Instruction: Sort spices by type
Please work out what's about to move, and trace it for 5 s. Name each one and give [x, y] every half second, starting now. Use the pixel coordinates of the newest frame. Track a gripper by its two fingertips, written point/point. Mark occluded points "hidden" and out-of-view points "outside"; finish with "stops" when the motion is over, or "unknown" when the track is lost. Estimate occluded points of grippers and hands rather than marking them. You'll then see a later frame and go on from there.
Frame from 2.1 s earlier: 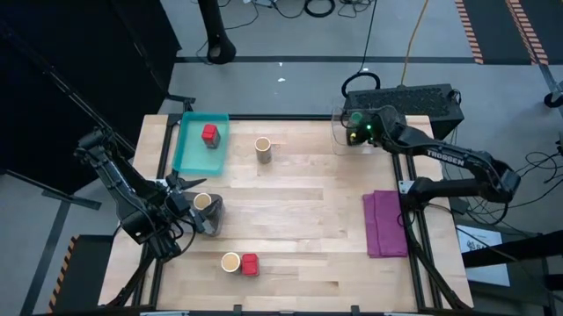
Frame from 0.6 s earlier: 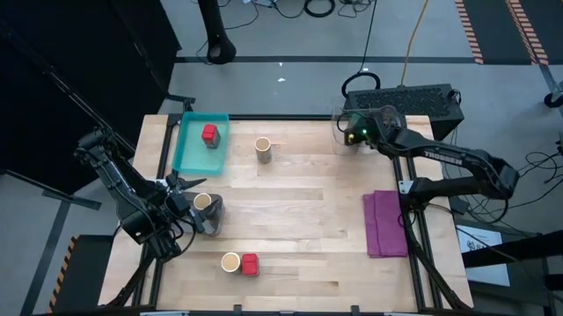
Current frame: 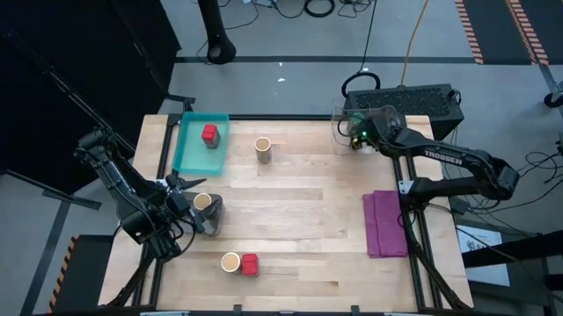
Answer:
robot's left gripper: [207, 180]/[219, 200] [207, 180]/[219, 200] [207, 180]/[219, 200] [207, 180]/[219, 200] [207, 180]/[219, 200] [207, 180]/[219, 200] [207, 180]/[219, 200] [237, 204]/[242, 229] [246, 214]/[251, 239] [258, 211]/[261, 236] [262, 213]/[265, 238]
robot's right gripper: [371, 131]/[371, 131] [365, 134]/[365, 134] [363, 136]/[363, 136] [362, 134]/[362, 134] [363, 139]/[363, 139] [363, 138]/[363, 138] [358, 130]/[358, 130] [321, 176]/[321, 176] [314, 224]/[314, 224] [316, 232]/[316, 232] [316, 231]/[316, 231]

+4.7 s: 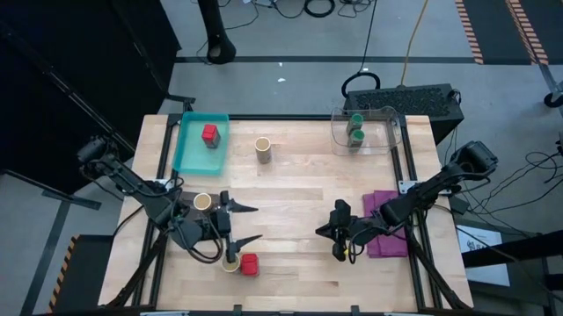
robot's left gripper: [259, 210]/[263, 235] [262, 211]/[266, 236] [268, 191]/[273, 215] [275, 173]/[281, 196] [266, 147]/[279, 165] [258, 146]/[266, 163] [261, 132]/[268, 150] [265, 136]/[266, 155] [258, 127]/[261, 145] [260, 132]/[262, 149] [263, 136]/[264, 153]
robot's right gripper: [316, 232]/[316, 232] [316, 231]/[316, 231] [313, 223]/[313, 223] [320, 219]/[320, 219] [337, 214]/[337, 214] [338, 207]/[338, 207] [336, 199]/[336, 199] stops

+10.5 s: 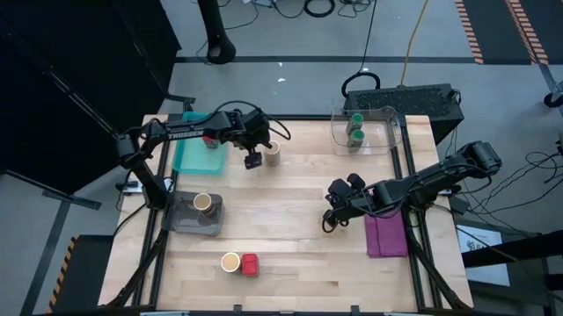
robot's left gripper: [256, 139]/[259, 156] [261, 140]/[265, 159] [263, 150]/[265, 170] [268, 155]/[270, 175] [268, 170]/[268, 190] [268, 171]/[268, 191] [267, 181]/[264, 201] [266, 194]/[260, 214] [255, 207]/[253, 227] [259, 188]/[258, 209] [271, 140]/[272, 159]
robot's right gripper: [326, 197]/[326, 197] [326, 197]/[326, 197] [326, 198]/[326, 198] [325, 196]/[325, 196] [326, 192]/[326, 192] [326, 192]/[326, 192] [326, 192]/[326, 192] [326, 192]/[326, 192] [325, 192]/[325, 192] [326, 192]/[326, 192] [331, 182]/[331, 182]

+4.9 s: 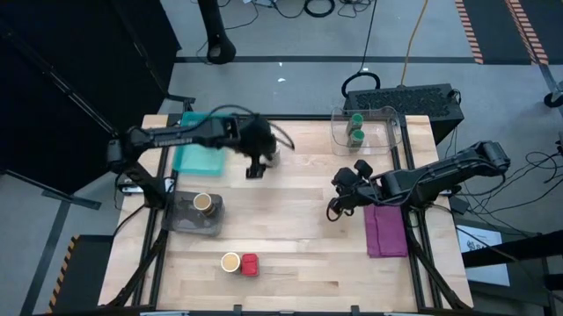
robot's left gripper: [271, 147]/[270, 166] [273, 138]/[273, 156] [272, 137]/[273, 154] [272, 137]/[274, 154] [272, 138]/[274, 155] [272, 145]/[274, 161] [274, 147]/[276, 161] [275, 153]/[277, 168] [276, 160]/[277, 176] [270, 181]/[270, 197] [257, 204]/[256, 222]

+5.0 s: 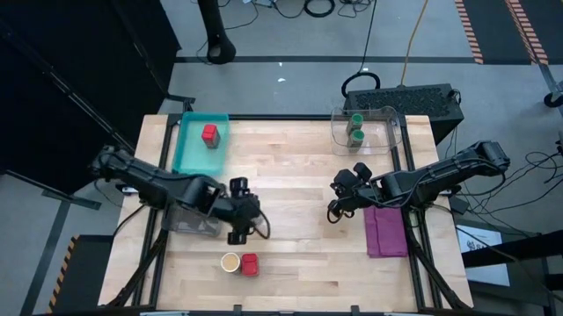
robot's left gripper: [257, 204]/[256, 222] [214, 208]/[217, 226] [198, 207]/[202, 225] [188, 207]/[194, 224] [183, 203]/[192, 217] [187, 207]/[196, 220] [191, 207]/[199, 219] [190, 204]/[201, 219] [185, 202]/[198, 219] [183, 205]/[197, 222] [184, 221]/[192, 237]

